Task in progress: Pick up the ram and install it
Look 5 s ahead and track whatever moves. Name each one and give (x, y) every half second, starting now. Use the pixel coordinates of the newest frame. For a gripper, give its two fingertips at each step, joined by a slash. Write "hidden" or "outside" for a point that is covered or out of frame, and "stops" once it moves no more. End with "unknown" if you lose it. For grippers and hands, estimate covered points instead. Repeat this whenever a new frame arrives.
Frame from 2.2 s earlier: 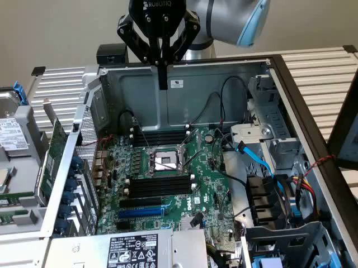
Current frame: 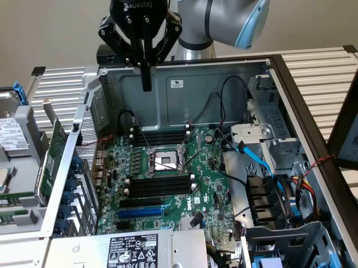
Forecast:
black Robotiq gripper: (145, 91)/(149, 91) (132, 92)/(136, 92) (119, 94)/(124, 94) (104, 95)/(109, 95) (90, 97)/(94, 97) (75, 99)/(79, 99) (61, 101)/(65, 101) (47, 102)/(51, 102) (33, 104)/(37, 104) (19, 107)/(23, 106) (5, 109)/(8, 109)

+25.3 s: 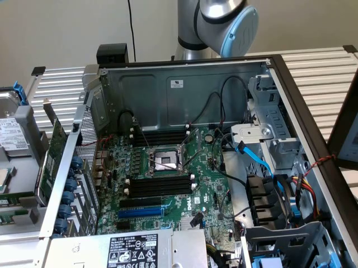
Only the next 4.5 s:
black Robotiq gripper: outside outside outside outside (0, 210)/(7, 196) (0, 216)/(10, 202) (2, 220)/(12, 205) (4, 223)/(13, 207) (7, 222)/(12, 211) (9, 221)/(11, 215)

